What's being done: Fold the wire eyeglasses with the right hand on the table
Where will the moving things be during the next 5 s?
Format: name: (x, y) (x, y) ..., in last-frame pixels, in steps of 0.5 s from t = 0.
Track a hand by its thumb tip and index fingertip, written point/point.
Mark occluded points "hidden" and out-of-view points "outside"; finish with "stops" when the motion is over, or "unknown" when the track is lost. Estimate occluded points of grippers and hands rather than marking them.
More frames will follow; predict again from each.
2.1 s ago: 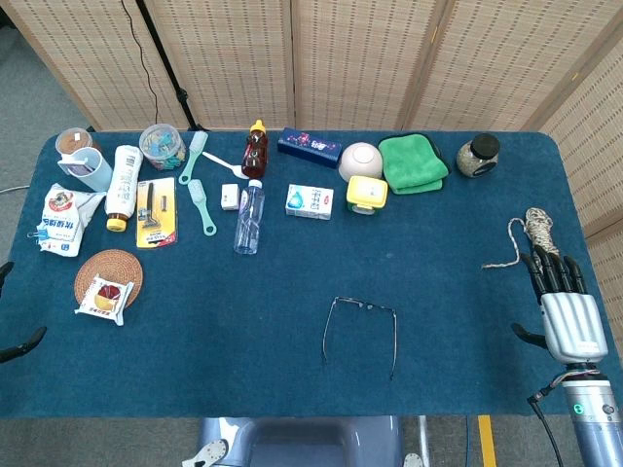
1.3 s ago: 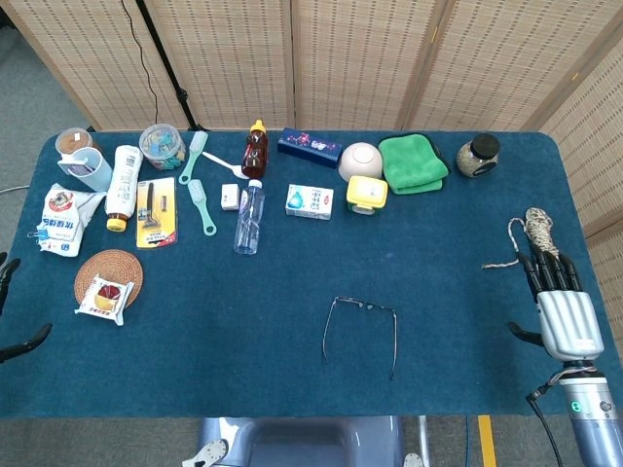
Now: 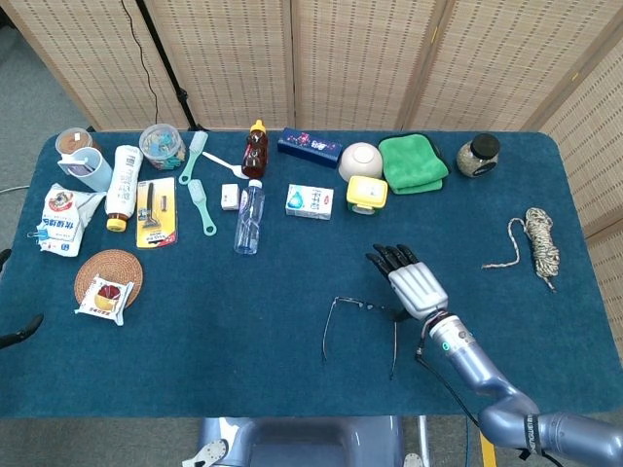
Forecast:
wire eyeglasses: (360, 329) (360, 329) (361, 328) (375, 322) (391, 313) (410, 304) (422, 301) (423, 299) (426, 287) (428, 282) (428, 282)
left robot hand: (42, 315)/(10, 250) (39, 315)/(6, 251) (37, 316)/(4, 252) (42, 315)/(11, 251) (48, 313)/(17, 249) (53, 311)/(24, 248) (55, 312)/(26, 248) (44, 316)/(14, 253) (45, 317)/(15, 253) (50, 317)/(21, 253) (54, 316)/(26, 252)
right robot hand: (386, 313)/(367, 255) (376, 317)/(351, 261) (367, 307)/(345, 252) (380, 296)/(362, 237) (404, 286)/(392, 226) (428, 280)/(422, 221) (432, 284)/(422, 224) (406, 279)/(393, 221) (421, 263)/(414, 207) (430, 265)/(419, 212) (443, 279)/(428, 229)

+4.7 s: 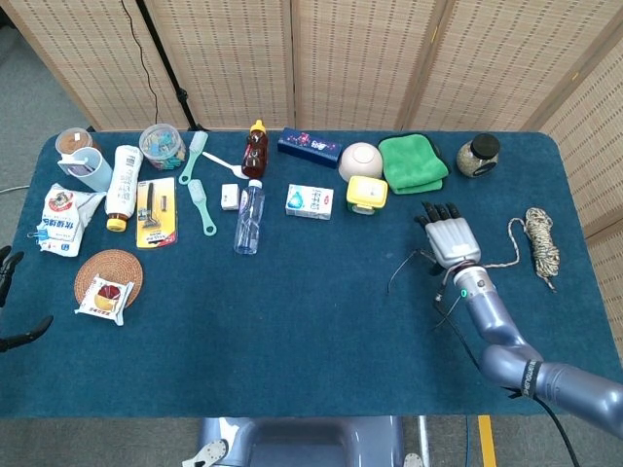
left robot hand: (52, 317)/(23, 253) (56, 315)/(28, 251) (61, 313)/(35, 248) (61, 313)/(34, 249) (56, 315)/(29, 250) (53, 316)/(25, 252) (50, 316)/(21, 252) stops
right robot hand: (431, 270)/(416, 219) (451, 285)/(437, 236) (466, 293)/(453, 245) (467, 299)/(457, 251) (461, 300)/(449, 255) (454, 300)/(442, 258) (450, 298)/(439, 262) (449, 295)/(440, 257) (450, 286)/(442, 250) (450, 283)/(442, 245) (437, 291)/(421, 242)

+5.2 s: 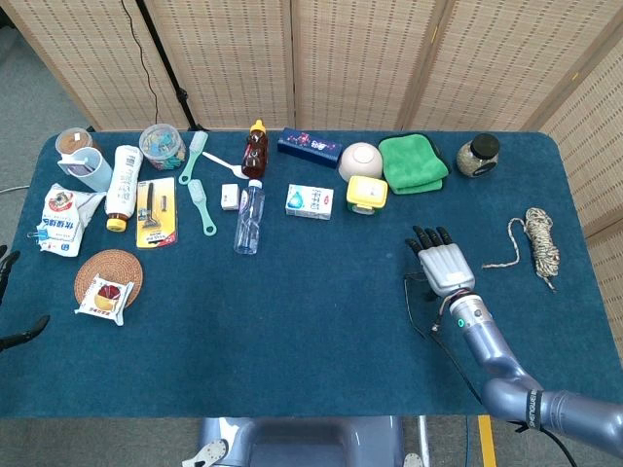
wire eyeglasses: (430, 290) (430, 290) (430, 290) (430, 290) (433, 294) (439, 303) stops
left robot hand: (49, 316)/(19, 252) (46, 317)/(17, 253) (46, 318)/(17, 254) (44, 319)/(14, 256) (45, 319)/(15, 255) (48, 318)/(19, 255) (53, 317)/(26, 253) (59, 314)/(34, 251) (70, 304)/(47, 238) (74, 301)/(52, 235) (76, 301)/(54, 236)
right robot hand: (427, 297)/(407, 241) (413, 306)/(390, 251) (407, 286)/(390, 242) (414, 268)/(401, 228) (422, 271)/(411, 233) (423, 286)/(410, 249) (428, 295)/(414, 251) (432, 307)/(421, 260) (433, 313)/(422, 263) (432, 317)/(425, 266) (430, 319)/(424, 267)

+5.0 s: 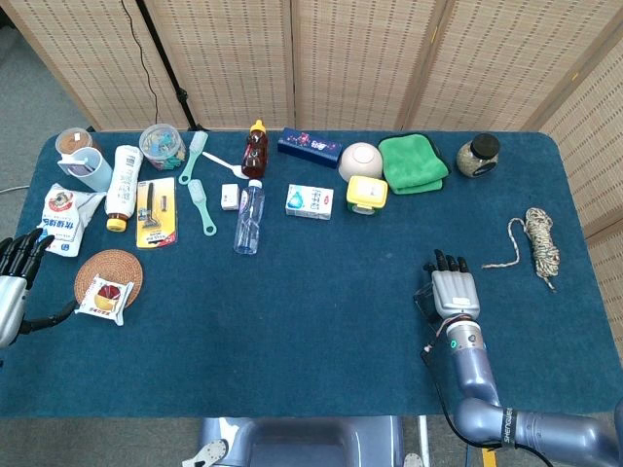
left robot hand: (76, 301)/(54, 236) (72, 304)/(50, 238) (71, 304)/(48, 238) (72, 305)/(49, 238) (71, 304)/(48, 238) (67, 305)/(43, 240) (65, 306)/(40, 241) (64, 307)/(39, 242) (64, 308)/(38, 243) stops
right robot hand: (430, 319)/(424, 267) (428, 322)/(423, 271) (432, 321)/(428, 271) (435, 319)/(433, 273) (438, 315)/(436, 274) (440, 310)/(438, 272) (441, 310)/(437, 272) (440, 309)/(438, 260) (434, 314)/(433, 254) (424, 325)/(424, 261) (420, 334)/(418, 270)

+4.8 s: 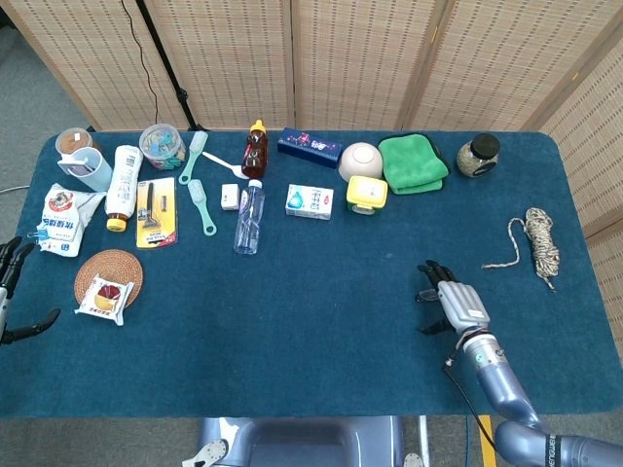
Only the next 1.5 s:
right robot hand: (420, 330)/(419, 267) (420, 340)/(417, 276) (437, 331)/(432, 267) (451, 325)/(445, 260)

